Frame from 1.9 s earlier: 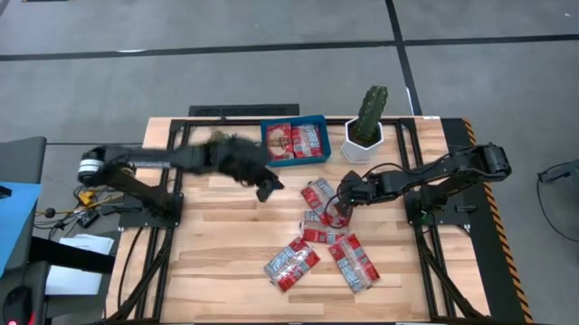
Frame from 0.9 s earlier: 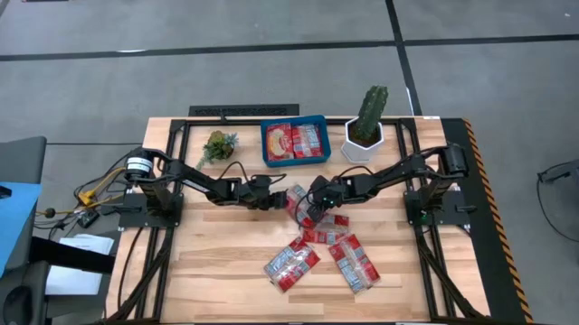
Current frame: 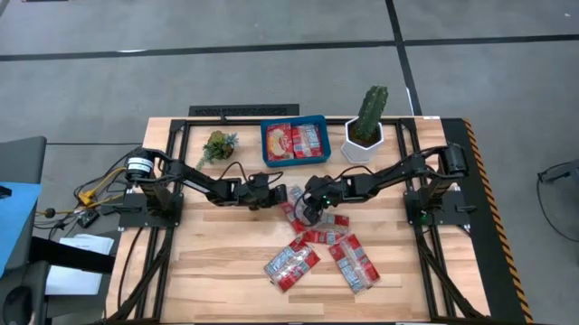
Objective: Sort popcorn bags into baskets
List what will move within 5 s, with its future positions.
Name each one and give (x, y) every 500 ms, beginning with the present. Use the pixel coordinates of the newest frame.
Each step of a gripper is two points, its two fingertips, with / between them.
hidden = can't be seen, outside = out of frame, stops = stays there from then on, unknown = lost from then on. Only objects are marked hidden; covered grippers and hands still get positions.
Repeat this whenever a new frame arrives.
red popcorn bag: (300, 210) (306, 215) (310, 156) (305, 123) (308, 134) (308, 134) stops
robot's left gripper: (287, 198)/(288, 198) (298, 196)/(298, 196) (304, 137)/(304, 137) (302, 108)/(302, 108) (308, 117)/(308, 117) (299, 118)/(306, 120) (294, 114)/(301, 120) (302, 127)/(307, 134) (269, 97)/(272, 103) (263, 104)/(267, 110) (262, 106)/(266, 112)
robot's right gripper: (304, 203)/(304, 203) (333, 174)/(333, 173) (348, 158)/(349, 157) (349, 158)/(350, 158) (351, 159)/(352, 158) (352, 160)/(352, 159) (352, 160)/(353, 159) (330, 156)/(330, 156) (314, 138)/(315, 137) (317, 137)/(318, 136) (311, 146)/(311, 146)

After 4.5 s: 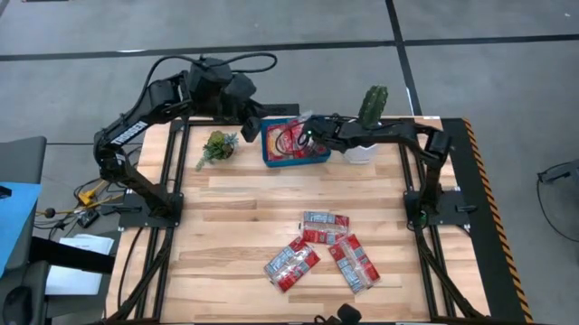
red popcorn bag: (326, 228) (326, 228) (326, 228) (326, 228) (321, 228) (316, 228) (313, 218) (310, 203) (304, 177) (281, 123) (271, 129)
robot's left gripper: (263, 104)/(267, 110) (262, 106)/(266, 112) (274, 184)/(277, 190) (285, 210)/(292, 214) (291, 219)/(299, 222) (300, 223)/(309, 226) (301, 223)/(307, 224) (306, 214)/(306, 215) (293, 170)/(294, 170) (269, 110)/(269, 110) (266, 122)/(266, 122)
robot's right gripper: (317, 137)/(318, 136) (311, 146)/(311, 146) (343, 144)/(344, 143) (353, 192)/(353, 192) (355, 210)/(356, 209) (343, 221)/(343, 220) (334, 213)/(334, 213) (349, 191)/(350, 190) (357, 173)/(358, 173) (357, 163)/(358, 162) (356, 160)/(358, 159)

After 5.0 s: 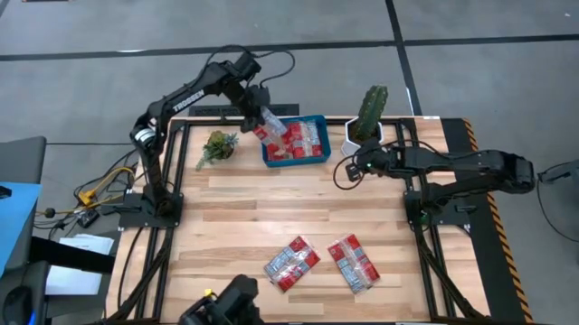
red popcorn bag: (271, 129) (275, 140) stops
robot's left gripper: (266, 122)/(266, 122) (268, 131)/(268, 131) (270, 130)/(270, 131) (270, 133)/(269, 134) (276, 128)/(275, 132) (277, 105)/(276, 119) (286, 131)/(287, 139) (286, 204)/(285, 218) (277, 226)/(282, 235) (270, 240)/(275, 246) (274, 251)/(280, 256)
robot's right gripper: (356, 160)/(358, 159) (354, 162)/(355, 161) (354, 162)/(355, 161) (354, 161)/(355, 161) (354, 161)/(356, 161) (356, 159)/(357, 158) (358, 188)/(359, 187) (366, 224)/(367, 223) (339, 246)/(339, 246) (318, 267)/(318, 267) (310, 271)/(310, 271)

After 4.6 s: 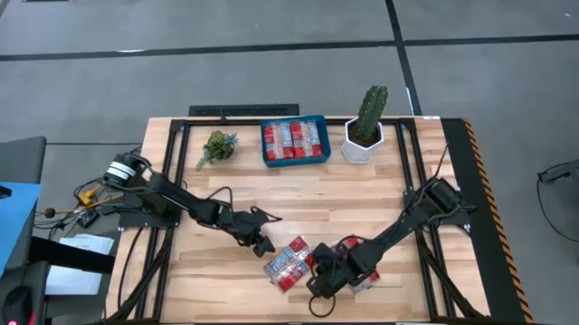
red popcorn bag: (292, 264) (286, 258) (280, 253) (284, 245) (288, 233) (296, 172) (305, 144) (309, 127) (307, 129) (308, 132) (310, 136)
robot's left gripper: (271, 244)/(276, 250) (274, 251)/(280, 257) (274, 251)/(280, 257) (278, 244)/(281, 246) (284, 237)/(284, 237) (291, 176)/(291, 176) (302, 134)/(302, 134) (303, 127)/(303, 127) (303, 125)/(303, 125) (304, 130)/(304, 130) (299, 130)/(304, 133)
robot's right gripper: (316, 271)/(317, 270) (308, 269)/(308, 268) (293, 244)/(294, 243) (294, 238)/(294, 237) (323, 212)/(324, 211) (348, 188)/(348, 187) (361, 179)/(362, 178) (362, 176)/(363, 175) (362, 172)/(364, 172) stops

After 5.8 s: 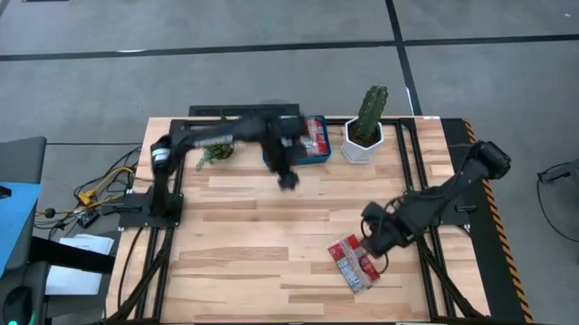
red popcorn bag: (354, 264) (353, 264) (334, 264) (312, 265) (303, 265) (302, 265) (299, 263) (296, 261) (294, 235) (288, 171) (279, 135)
robot's left gripper: (291, 179)/(295, 186) (293, 239)/(298, 246) (281, 250)/(289, 252) (284, 249)/(293, 251) (284, 249)/(293, 251) (283, 251)/(292, 254) (282, 253)/(291, 256) (286, 256)/(287, 256) (293, 238)/(293, 239) (284, 157)/(284, 157) (278, 121)/(278, 121)
robot's right gripper: (374, 224)/(374, 224) (377, 256)/(378, 256) (358, 264)/(358, 263) (314, 253)/(314, 252) (307, 242)/(308, 242) (330, 278)/(330, 278) (309, 274)/(309, 274) (316, 265)/(317, 265) (344, 227)/(345, 226) (351, 195)/(351, 194) (349, 175)/(350, 174)

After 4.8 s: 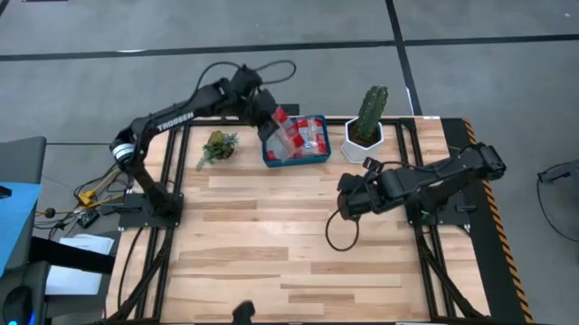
robot's left gripper: (278, 127)/(279, 127) (276, 129)/(276, 129) (278, 118)/(279, 125) (276, 75)/(282, 88) (257, 69)/(261, 85) (236, 131)/(241, 143) (209, 150)/(214, 159) (215, 159)/(218, 168) (214, 159)/(217, 169) (217, 167)/(218, 178) (225, 178)/(226, 189)
robot's right gripper: (350, 183)/(350, 182) (346, 165)/(346, 165) (345, 154)/(346, 153) (351, 134)/(351, 133) (388, 125)/(389, 122) (371, 150)/(371, 149) (366, 152)/(366, 150) (359, 178)/(358, 176) (368, 171)/(367, 170) (374, 170)/(373, 168) (361, 180)/(361, 178)

